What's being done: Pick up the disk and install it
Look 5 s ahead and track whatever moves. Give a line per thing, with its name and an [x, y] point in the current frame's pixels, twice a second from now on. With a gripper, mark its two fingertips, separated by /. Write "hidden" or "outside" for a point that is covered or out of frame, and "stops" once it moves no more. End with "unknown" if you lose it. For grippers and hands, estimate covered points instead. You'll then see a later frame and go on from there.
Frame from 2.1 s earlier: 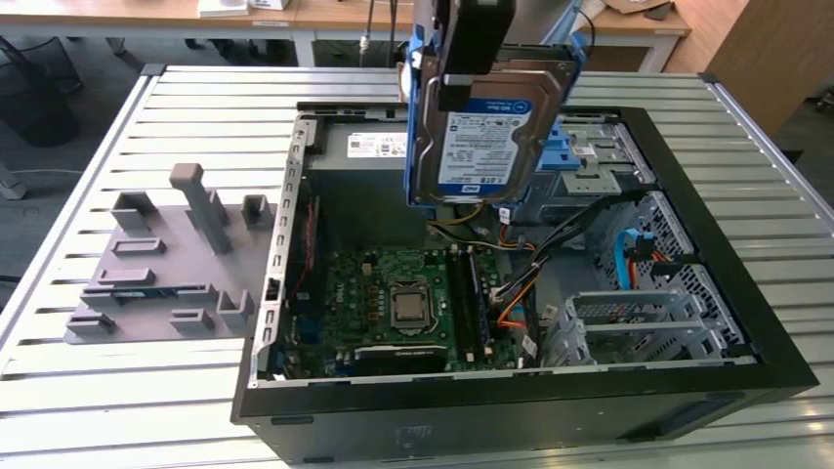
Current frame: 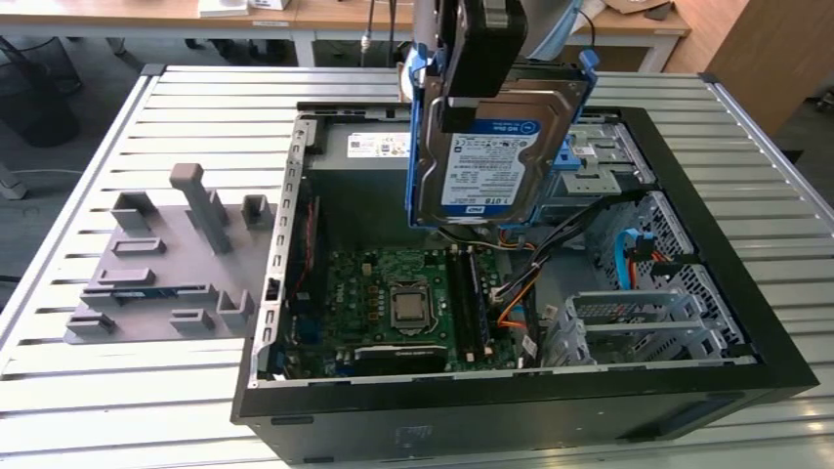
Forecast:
hard disk in blue caddy: [491, 146] [494, 154] [497, 162] [499, 170] [502, 179] [505, 181] [509, 183] [512, 185] [516, 187] [523, 190] [533, 195]
gripper: [452, 105]/[456, 130] [453, 110]/[457, 135] [454, 118]/[459, 144] [456, 129]/[461, 157] [457, 136]/[462, 164] [457, 136]/[462, 164] [460, 136]/[465, 164] [471, 136]/[476, 164] [472, 142]/[478, 170] [475, 149]/[481, 179] [484, 154]/[490, 184]

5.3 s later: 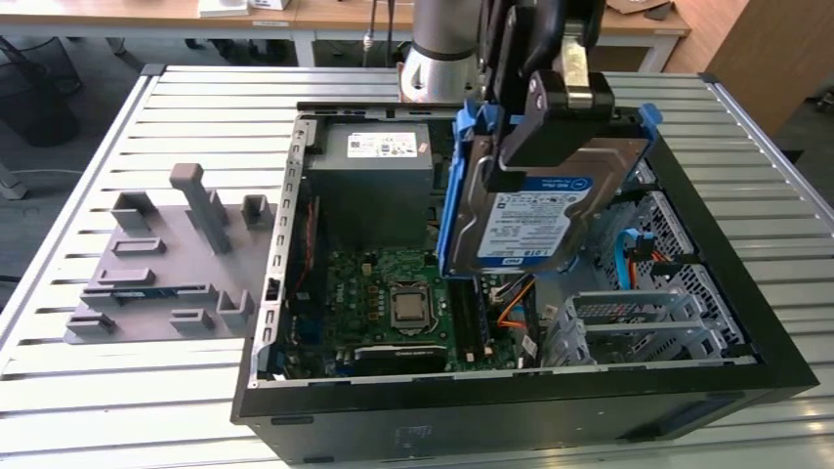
hard disk in blue caddy: [540, 198] [555, 202] [566, 208] [572, 216] [583, 218] [593, 220] [598, 223] [601, 226] [606, 230] [620, 231] [635, 232]
gripper: [494, 156]/[501, 186] [512, 159]/[520, 189] [521, 167]/[530, 197] [528, 176]/[537, 208] [538, 181]/[547, 213] [552, 182]/[563, 214] [552, 182]/[563, 214] [554, 187]/[565, 219] [561, 192]/[572, 225] [574, 194]/[586, 226] [591, 194]/[604, 227]

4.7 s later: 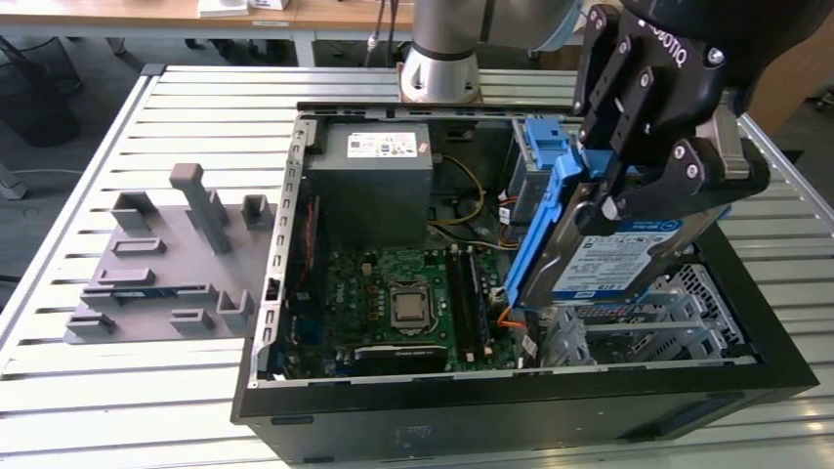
hard disk in blue caddy: [625, 232] [641, 232] [649, 232] [652, 232] [660, 232] [669, 232] [678, 233] [685, 234] [691, 235] [696, 236] [701, 237]
gripper: [580, 194]/[593, 227] [598, 195]/[611, 227] [607, 195]/[621, 227] [607, 195]/[621, 227] [615, 195]/[630, 227] [624, 195]/[639, 227] [633, 196]/[649, 228] [641, 198]/[657, 230] [643, 199]/[659, 230] [649, 199]/[665, 230] [658, 200]/[675, 232]

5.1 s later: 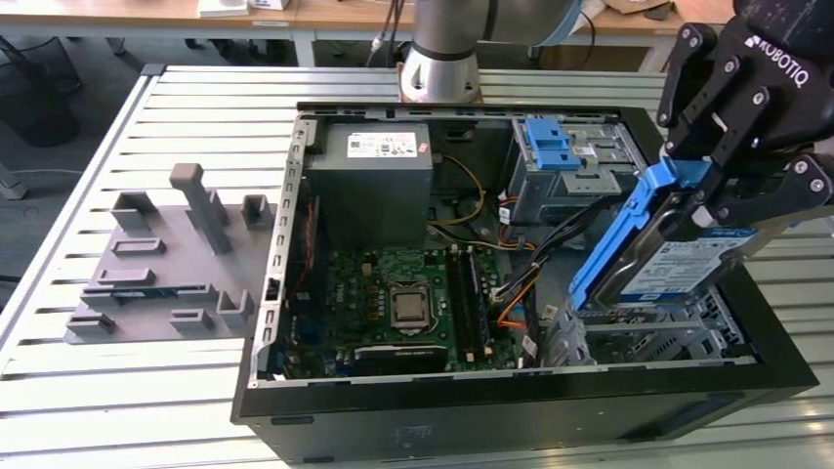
hard disk in blue caddy: [702, 237] [704, 241] [705, 244] [705, 246] [705, 247] [705, 249] [703, 251] [702, 253] [700, 255] stops
gripper: [659, 200]/[676, 232] [662, 205]/[678, 236] [665, 208]/[682, 240] [666, 210]/[683, 241] [666, 211]/[682, 243] [666, 213]/[682, 245] [665, 215]/[681, 246] [664, 217]/[679, 248] [663, 219]/[678, 250] [661, 222]/[676, 252] [659, 225]/[674, 256]

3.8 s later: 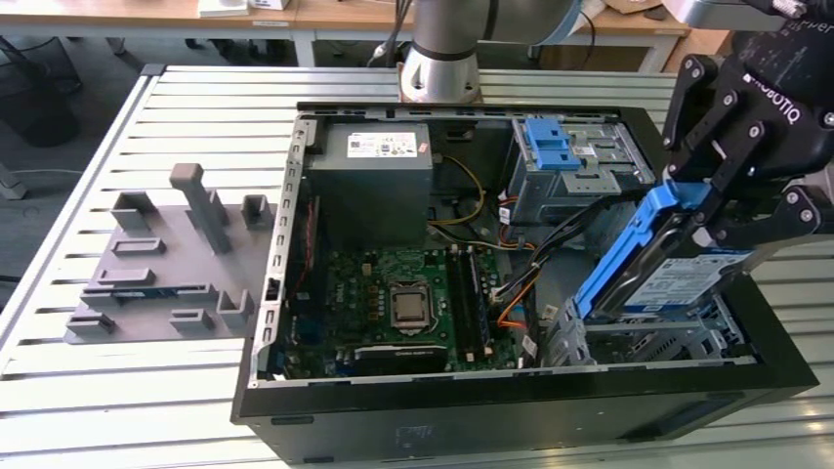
hard disk in blue caddy: [701, 254] [699, 256] [696, 258] [694, 260] [691, 261] [690, 263] [689, 265] [687, 266] [685, 269] stops
gripper: [663, 218]/[679, 249] [662, 220]/[677, 251] [660, 223]/[675, 254] [658, 226]/[673, 257] [656, 228]/[671, 259] [656, 228]/[671, 259] [656, 228]/[671, 259] [652, 232]/[667, 263] [649, 237]/[663, 267] stops

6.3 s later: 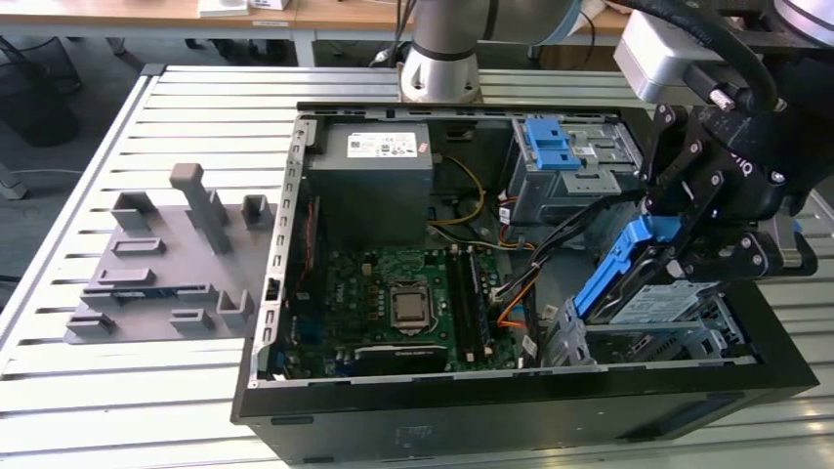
hard disk in blue caddy: [676, 278] [676, 278] [674, 280] [672, 281] [670, 282] [669, 284] [667, 285] [666, 287] [664, 288] stops
gripper: [643, 246]/[656, 277] [641, 248]/[655, 279] [640, 250]/[654, 280] [640, 251]/[653, 281] [638, 253]/[651, 283] [636, 255]/[649, 286] [635, 258]/[647, 288] [633, 260]/[645, 290] [631, 262]/[644, 292] stops

